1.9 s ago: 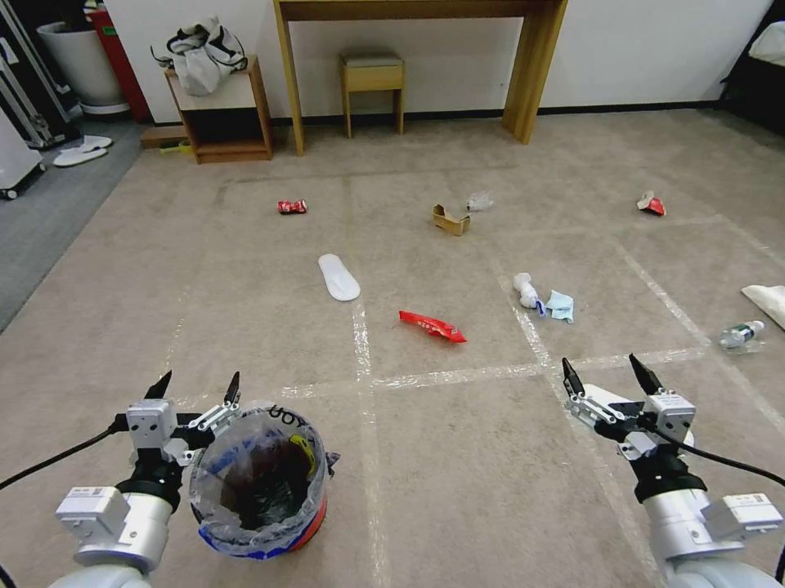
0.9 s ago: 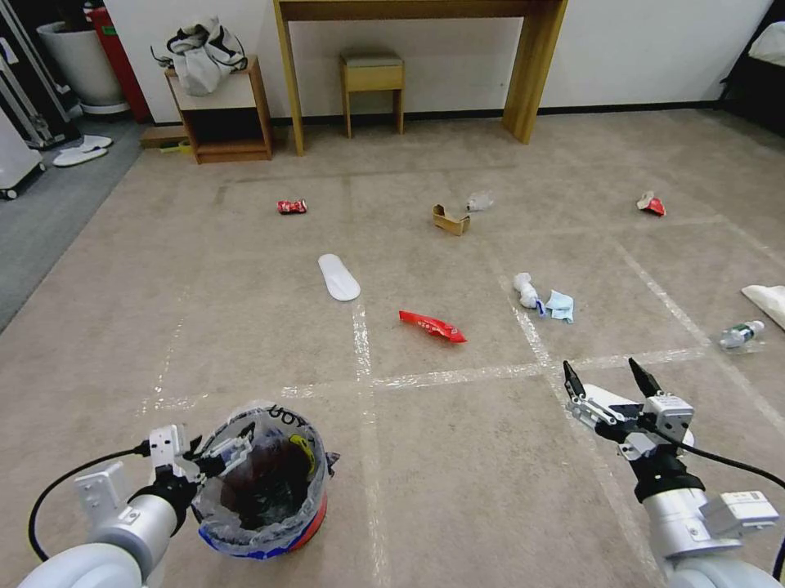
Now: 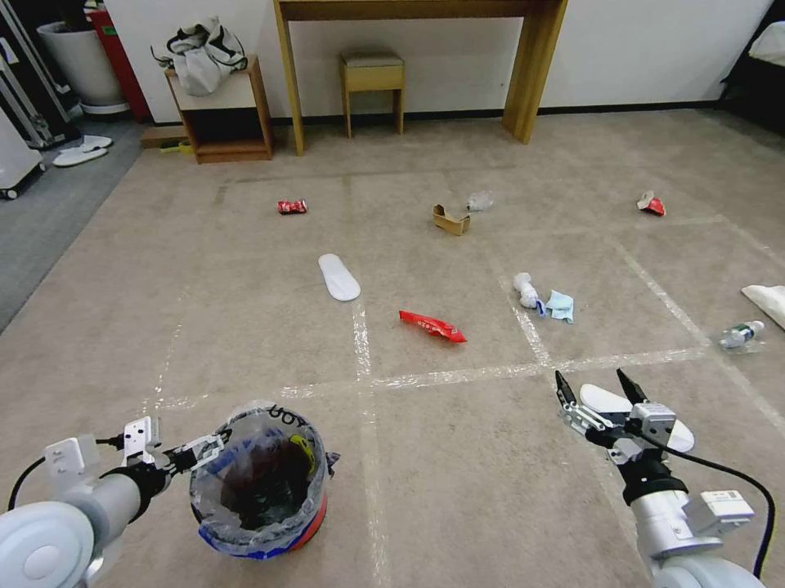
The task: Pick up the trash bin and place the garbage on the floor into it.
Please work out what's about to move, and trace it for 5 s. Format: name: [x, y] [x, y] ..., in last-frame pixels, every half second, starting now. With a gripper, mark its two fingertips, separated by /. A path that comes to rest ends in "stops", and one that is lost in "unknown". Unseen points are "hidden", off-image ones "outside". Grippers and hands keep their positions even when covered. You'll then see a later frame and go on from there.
trash bin with plastic liner: [260, 481] [260, 481] [260, 481] [264, 479] [274, 476] [277, 477] [280, 475] [282, 474] [294, 458] [309, 438] [323, 450]
robot's left gripper: [179, 452]/[231, 433] [170, 455]/[221, 433] [177, 465]/[225, 442] [193, 473]/[241, 452] [208, 474]/[256, 455] [218, 476]/[251, 462] [237, 472]/[243, 470] [238, 470]/[238, 470] [246, 450]/[246, 450] [255, 428]/[255, 428] [267, 431]/[267, 431]
robot's right gripper: [621, 374]/[559, 374] [612, 379]/[552, 379] [606, 383]/[548, 382] [604, 385]/[547, 384] [605, 387]/[548, 385] [605, 386]/[549, 384] [605, 387]/[549, 384] [601, 389]/[544, 385] [607, 381]/[550, 377] [632, 378]/[572, 370] [613, 401]/[555, 394]

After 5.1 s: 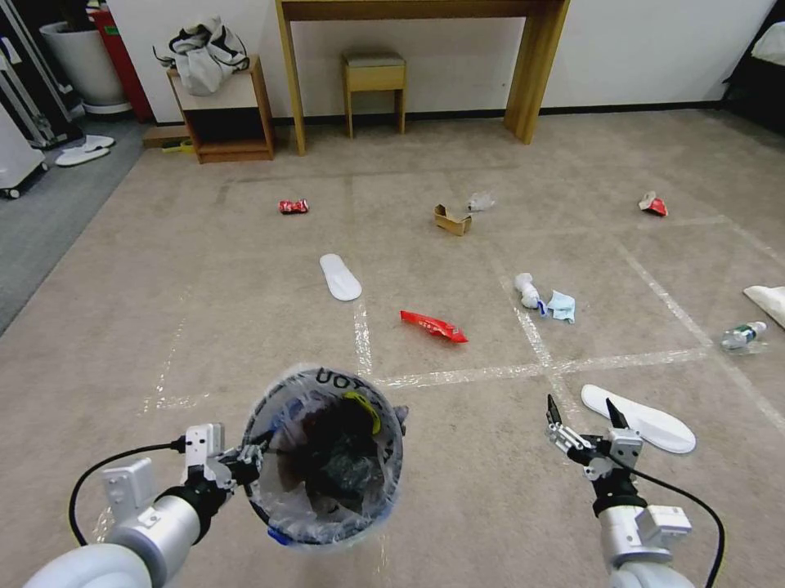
trash bin with plastic liner: [325, 457] [323, 448] [321, 443] [322, 439] [322, 439] [321, 434] [323, 435] [320, 435] [318, 433] [315, 432] [308, 425]
white slipper: [639, 418] [639, 418] [638, 417] [626, 411] [579, 387] [519, 363] [519, 364] [529, 398] [550, 466] [552, 474] [552, 473]
robot's left gripper: [271, 435]/[271, 435] [274, 425]/[274, 425] [268, 423]/[269, 423] [268, 419]/[268, 419] [270, 419]/[270, 419] [269, 414]/[269, 414] [270, 415]/[271, 415] [269, 416]/[269, 416] [268, 415]/[269, 415] [265, 417]/[265, 417] [262, 406]/[263, 406]
robot's right gripper: [610, 404]/[551, 398] [625, 410]/[563, 405] [618, 413]/[556, 409] [623, 407]/[560, 406] [623, 409]/[559, 408] [621, 407]/[557, 407] [613, 403]/[552, 403] [611, 404]/[551, 404] [609, 404]/[549, 404] [603, 425]/[546, 427] [610, 412]/[556, 413]

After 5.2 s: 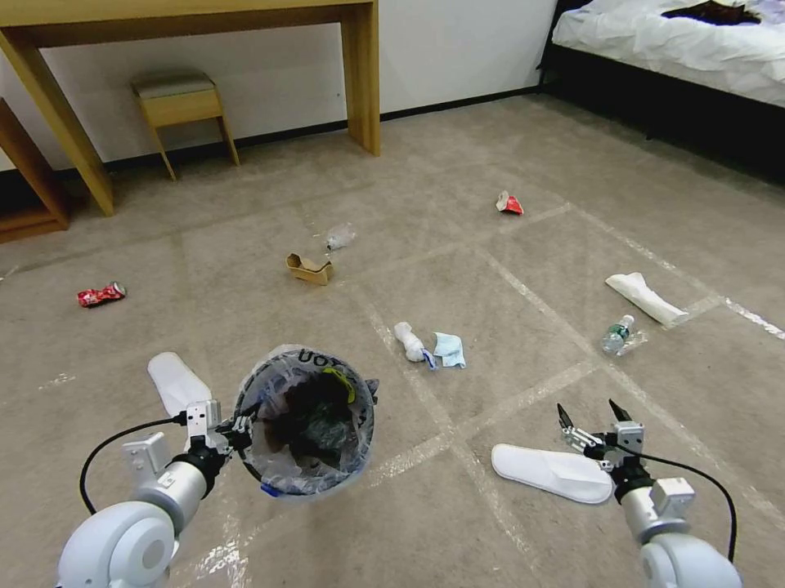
trash bin with plastic liner: [305, 421] [304, 415] [303, 410] [302, 410] [300, 409] [297, 407] [294, 407] [296, 410] stops
robot's right gripper: [613, 403]/[561, 406] [625, 414]/[577, 418] [668, 415]/[634, 447] [642, 407]/[626, 450] [571, 413]/[564, 456] [544, 424]/[542, 466] [550, 444]/[551, 484] [565, 446]/[562, 484] [567, 446]/[563, 484] [559, 456]/[555, 492] [562, 461]/[557, 496]

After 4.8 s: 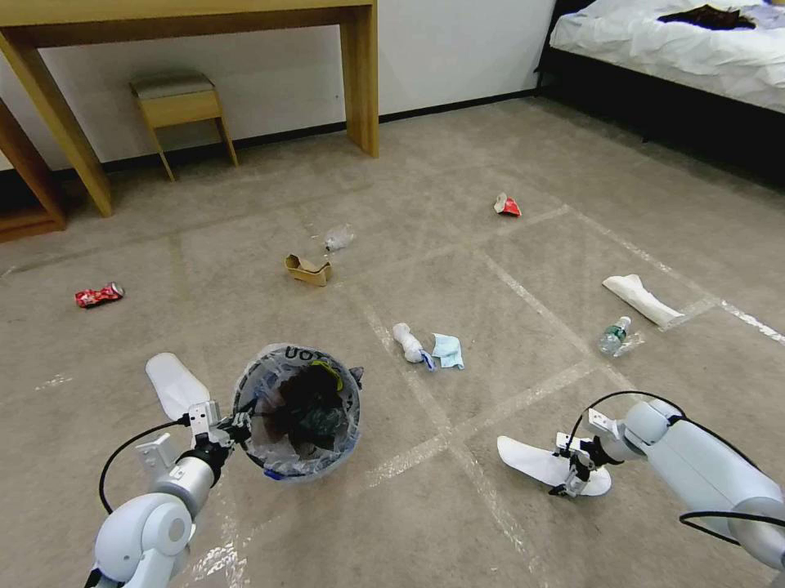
trash bin with plastic liner: [297, 413] [298, 412] [301, 412] [307, 412] [310, 414] [310, 415] [315, 419] [335, 432] [362, 440] [402, 447] [430, 453]
white slipper: [554, 468] [557, 468] [563, 460] [572, 446] [594, 423] [559, 364] [516, 322] [483, 279] [443, 309] [407, 373] [394, 411]
robot's left gripper: [255, 402]/[255, 402] [256, 402]/[256, 402] [256, 401]/[256, 400] [261, 400]/[262, 400] [265, 400]/[265, 400] [264, 401]/[264, 401] [271, 405]/[271, 405] [290, 415]/[290, 415] [316, 424]/[317, 424] [358, 430]/[359, 430] [377, 438]/[377, 438]
robot's right gripper: [559, 459]/[554, 494] [564, 462]/[560, 492] [564, 462]/[561, 476] [574, 453]/[574, 453] [599, 429]/[599, 429] [562, 366]/[562, 366] [504, 323]/[504, 323] [471, 297]/[471, 297] [425, 333]/[425, 333] [389, 398]/[389, 398] [381, 424]/[381, 424]

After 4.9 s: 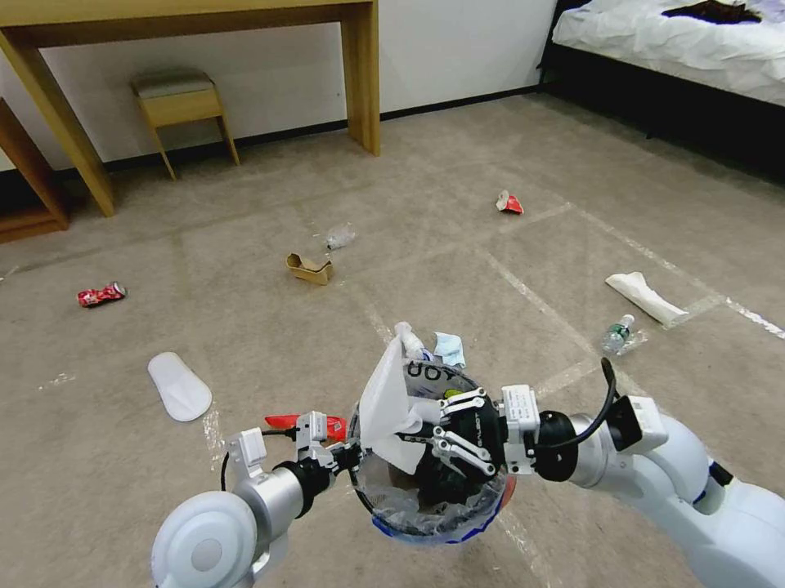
trash bin with plastic liner: [429, 453] [432, 454] [421, 445] [415, 440] [410, 436] [388, 427] [351, 417] [316, 413] [297, 412] stops
white slipper: [394, 409] [394, 418] [405, 414] [398, 443] [392, 466] [370, 457] [335, 446] [302, 440] [282, 439] stops
robot's left gripper: [376, 437]/[376, 437] [376, 439]/[376, 439] [366, 430]/[366, 430] [361, 424]/[361, 424] [359, 425]/[359, 424] [351, 422]/[352, 422] [300, 410]/[301, 410] [273, 408]/[273, 408] [244, 407]/[244, 407] stops
robot's right gripper: [382, 420]/[382, 420] [385, 425]/[385, 425] [396, 415]/[394, 433] [403, 394]/[398, 458] [409, 385]/[403, 471] [412, 370]/[405, 460] [454, 306]/[434, 386] [489, 296]/[461, 352] [483, 342]/[454, 385] [473, 355]/[445, 398] [468, 362]/[440, 403]

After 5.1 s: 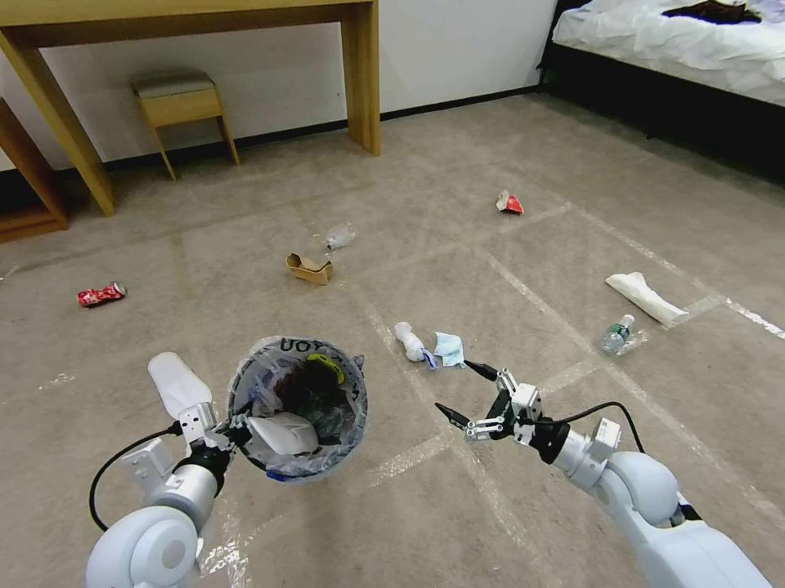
trash bin with plastic liner: [298, 410] [301, 410] [297, 409] [285, 410] [274, 415] [268, 413] [273, 414] stops
white slipper: [282, 435] [286, 435] [283, 432] [269, 433] [257, 438] [251, 437] [256, 436] stops
robot's left gripper: [250, 406]/[251, 406] [257, 405]/[258, 405] [252, 405]/[252, 405] [238, 406]/[239, 406] [227, 410]/[227, 410] [216, 407]/[216, 407] [229, 408]/[229, 407] [229, 407]/[229, 407] [230, 406]/[230, 406] [229, 405]/[229, 405] [224, 402]/[224, 402]
robot's right gripper: [468, 363]/[440, 405] [472, 365]/[443, 408] [466, 370]/[438, 414] [465, 374]/[437, 417] [464, 371]/[437, 414] [458, 376]/[432, 419] [467, 373]/[440, 413] [465, 379]/[440, 420] stops

